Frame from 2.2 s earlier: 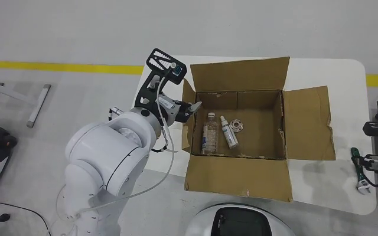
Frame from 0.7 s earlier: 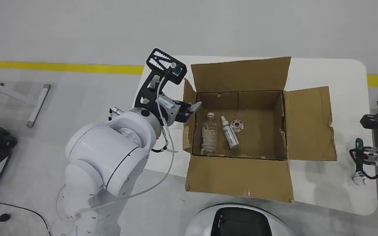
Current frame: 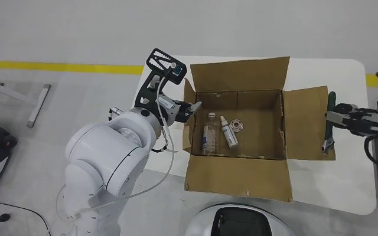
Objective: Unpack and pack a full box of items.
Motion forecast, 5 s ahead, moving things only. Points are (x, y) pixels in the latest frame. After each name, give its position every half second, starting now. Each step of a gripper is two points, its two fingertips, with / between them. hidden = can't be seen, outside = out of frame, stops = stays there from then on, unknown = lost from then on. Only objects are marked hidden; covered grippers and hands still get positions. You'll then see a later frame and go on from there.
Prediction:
green-handled adjustable wrench: (329, 123) (269, 121) (255, 126) (249, 129) stops
brown cardboard box: (248, 128) (248, 128) (248, 128) (248, 128) (248, 128) (248, 128) (238, 129) stops
robot's left gripper: (156, 79)/(202, 107) (156, 79)/(202, 107) (156, 79)/(202, 107) (156, 79)/(202, 107) (156, 79)/(202, 107) (156, 79)/(202, 107) (156, 79)/(202, 107) (156, 79)/(202, 106) (156, 79)/(202, 107) (156, 79)/(202, 107) (131, 92)/(162, 103)
robot's right gripper: (327, 115)/(328, 115) (267, 114)/(268, 114) (250, 119)/(256, 119) (241, 110)/(266, 108) (361, 85)/(361, 85) (322, 117)/(322, 117) (279, 129)/(279, 129) (268, 121)/(268, 121) (341, 97)/(341, 97) (344, 84)/(344, 84) (332, 60)/(333, 60)

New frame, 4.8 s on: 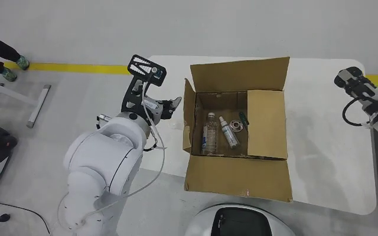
brown cardboard box: (238, 129) (238, 132) (238, 136) (239, 140) (239, 144) (239, 144) (239, 144) (239, 144) (239, 135) (240, 126) (240, 126)
robot's left gripper: (138, 82)/(182, 102) (167, 109)/(168, 110) (202, 112)/(203, 112) (212, 119)/(214, 122) (193, 112)/(211, 130) (145, 120)/(179, 146) (154, 137)/(183, 168) (161, 141)/(184, 176) (165, 132)/(189, 169) (170, 106)/(199, 139) (173, 105)/(203, 134)
robot's right gripper: (339, 70)/(339, 70) (306, 48)/(306, 49) (275, 51)/(275, 51) (272, 72)/(272, 72) (267, 88)/(267, 88) (264, 95)/(265, 95) (265, 95)/(265, 95) (263, 98)/(264, 98) (260, 101)/(260, 101) (270, 82)/(270, 82) (255, 100)/(255, 100)

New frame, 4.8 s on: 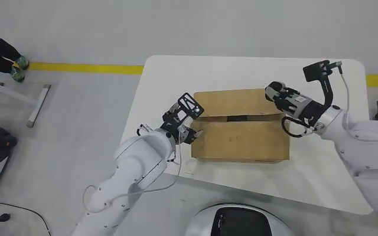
robot's left gripper: (173, 104)/(202, 134) (168, 106)/(198, 133) (156, 105)/(189, 128) (140, 113)/(174, 132) (142, 113)/(174, 133) (166, 115)/(192, 138) (163, 101)/(195, 122) (165, 92)/(199, 116) (189, 82)/(219, 113) (216, 83)/(241, 117) (239, 85)/(260, 121)
robot's right gripper: (264, 89)/(264, 89) (250, 106)/(251, 106) (247, 109)/(248, 109) (247, 110)/(247, 110) (247, 109)/(248, 109) (248, 110)/(248, 110) (246, 111)/(246, 110) (248, 105)/(248, 105) (283, 83)/(283, 83) (309, 86)/(310, 86) (329, 88)/(329, 88)

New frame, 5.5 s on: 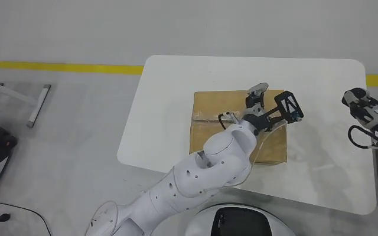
robot's left gripper: (258, 82)/(279, 120) (199, 83)/(234, 111) (126, 114)/(169, 128) (104, 126)/(149, 135) (116, 118)/(159, 131) (127, 112)/(169, 127) (135, 110)/(176, 127) (141, 111)/(181, 129) (149, 107)/(191, 128) stops
robot's right gripper: (344, 91)/(345, 91) (311, 91)/(311, 91) (236, 110)/(237, 110) (200, 117)/(200, 116) (211, 115)/(211, 114) (233, 114)/(233, 113) (257, 114)/(257, 114) (282, 109)/(282, 108) (354, 100)/(354, 100) (302, 115)/(302, 115) (240, 120)/(241, 119)

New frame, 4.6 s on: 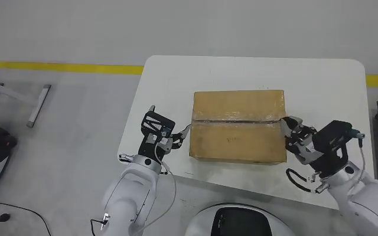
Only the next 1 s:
robot's right gripper: (278, 120)/(278, 119) (243, 118)/(243, 118) (263, 116)/(263, 115)

